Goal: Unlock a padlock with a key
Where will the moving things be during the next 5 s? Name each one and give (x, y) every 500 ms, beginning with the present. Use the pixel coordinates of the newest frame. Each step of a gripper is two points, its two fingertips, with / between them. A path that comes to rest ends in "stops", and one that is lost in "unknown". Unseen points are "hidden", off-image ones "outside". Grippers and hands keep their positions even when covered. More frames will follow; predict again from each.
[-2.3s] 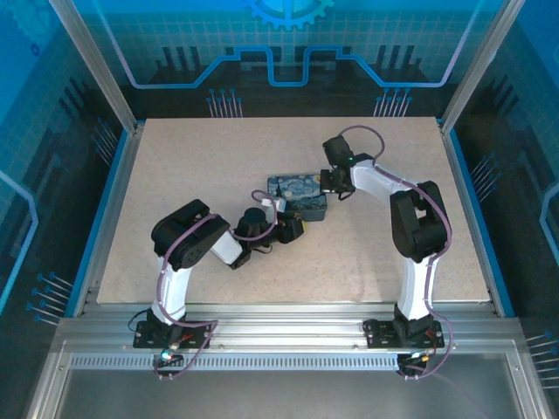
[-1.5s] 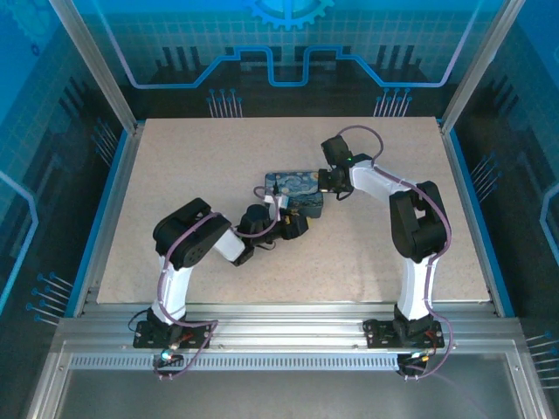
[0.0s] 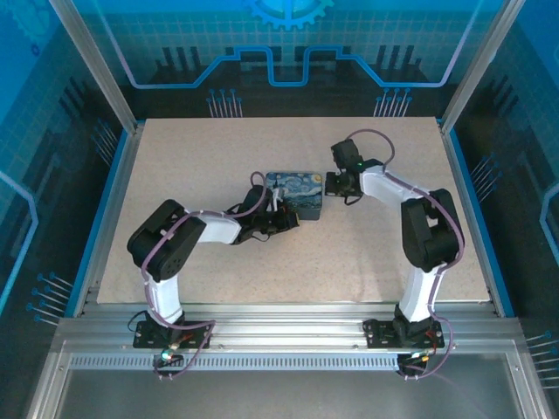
Starry Night tin box: (293, 196) (295, 193) (297, 190) (298, 188) (298, 187) (299, 187) (299, 186) stops
small silver key: hidden hidden hidden (329, 203) (324, 208) (319, 214) (314, 215) (312, 213) (311, 211) stops
robot's left gripper: (296, 218)/(298, 217) (298, 212)/(300, 211) (299, 204)/(301, 203) (300, 200)/(302, 199) (302, 199)/(303, 198) stops
robot's right gripper: (337, 187)/(337, 187) (343, 192)/(343, 192) (339, 195)/(340, 195) (333, 199)/(333, 199) (331, 207)/(332, 207) (324, 212)/(324, 212) (318, 212)/(318, 212) (315, 210)/(315, 210) stops

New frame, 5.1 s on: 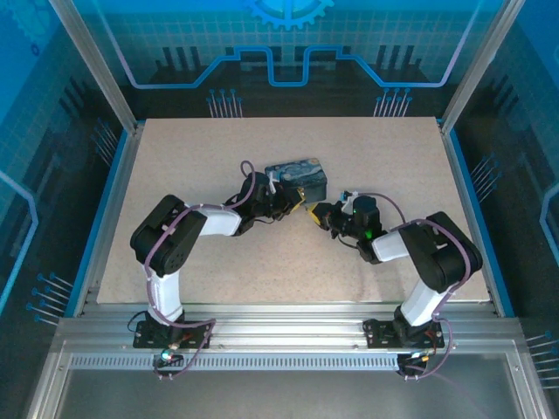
robot's right gripper: (311, 207)/(311, 207) (311, 205)/(311, 206) (309, 205)/(309, 206) (307, 204)/(307, 204) (307, 204)/(307, 204) (306, 204)/(305, 204) (310, 205)/(310, 211) (320, 208)/(325, 217) (316, 214)/(326, 218) (311, 210)/(324, 212) (300, 212)/(311, 211)

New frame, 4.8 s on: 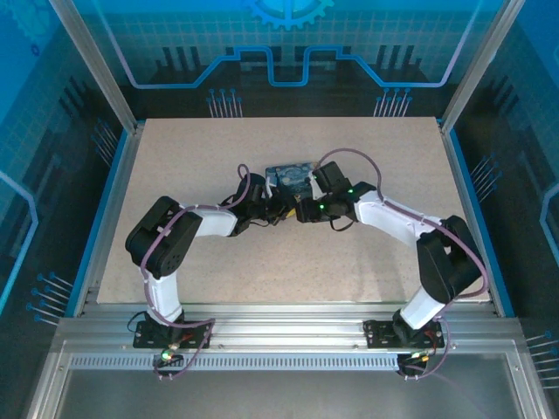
small blue padlock: (299, 203) hidden hidden hidden hidden hidden (296, 211) (296, 214) (296, 215) (295, 216) (291, 218)
robot's left gripper: (299, 202)/(300, 201) (299, 201)/(300, 200) (299, 201)/(299, 199) (297, 199)/(298, 198) (296, 202)/(297, 201) (292, 208)/(297, 202) (289, 208)/(295, 201) (278, 205)/(284, 199) (274, 205)/(280, 198) (272, 204)/(279, 198) (266, 193)/(273, 186)
robot's right gripper: (301, 211)/(313, 211) (299, 211)/(310, 210) (299, 211)/(308, 209) (301, 208)/(301, 208) (299, 211)/(300, 211) (299, 216)/(299, 215) (300, 218)/(301, 218) (303, 219)/(304, 218) (303, 221)/(304, 221) (302, 222)/(302, 221) (296, 224)/(297, 224)

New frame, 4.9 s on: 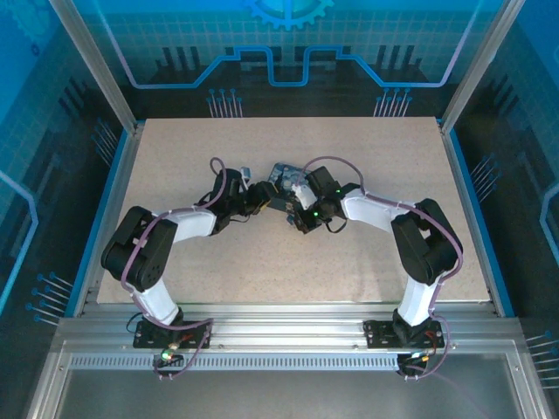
small silver key: (294, 225) hidden hidden hidden hidden hidden hidden hidden hidden hidden (279, 226)
small blue padlock: (291, 218) (291, 219) (290, 220) (290, 221) (290, 220) (289, 220) (289, 220) (290, 220) (287, 219) (285, 217) (277, 219)
robot's left gripper: (268, 194)/(276, 188) (262, 195)/(270, 187) (257, 206)/(273, 191) (254, 214)/(271, 198) (249, 225)/(267, 209) stops
robot's right gripper: (298, 223)/(298, 222) (296, 224)/(297, 224) (299, 225)/(299, 224) (299, 225)/(299, 224) (298, 224)/(298, 224) (298, 223)/(299, 223) (299, 222)/(299, 222) (300, 222)/(300, 222) (297, 220)/(297, 220) (295, 218)/(295, 217) (285, 218)/(286, 218)

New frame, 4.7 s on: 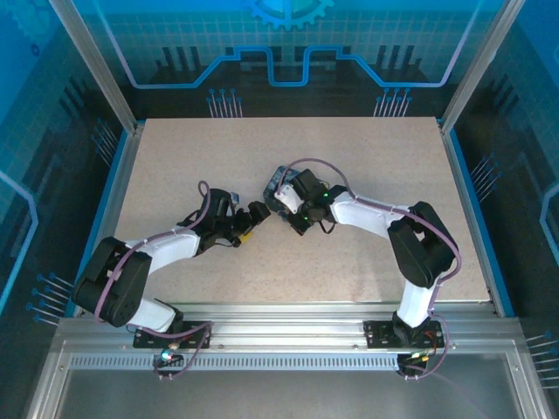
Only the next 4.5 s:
small silver key: hidden (280, 226) (280, 226) hidden hidden hidden (368, 215) stops
small blue padlock: (284, 216) (273, 221) (273, 221) hidden hidden hidden (357, 213) stops
robot's left gripper: (250, 228)/(269, 212) (243, 228)/(262, 213) (230, 231)/(252, 217) (233, 234)/(256, 220) (238, 233)/(261, 219) (239, 232)/(262, 219) (239, 232)/(262, 219) (236, 221)/(260, 209) (215, 195)/(244, 186) (160, 199)/(191, 192)
robot's right gripper: (293, 217)/(293, 217) (280, 220)/(281, 220) (283, 217)/(283, 217) (307, 203)/(307, 203) (354, 193)/(355, 193) (379, 205)/(379, 205) (362, 203)/(366, 203) (357, 196)/(374, 198) (370, 186)/(402, 194) (381, 189)/(412, 194)

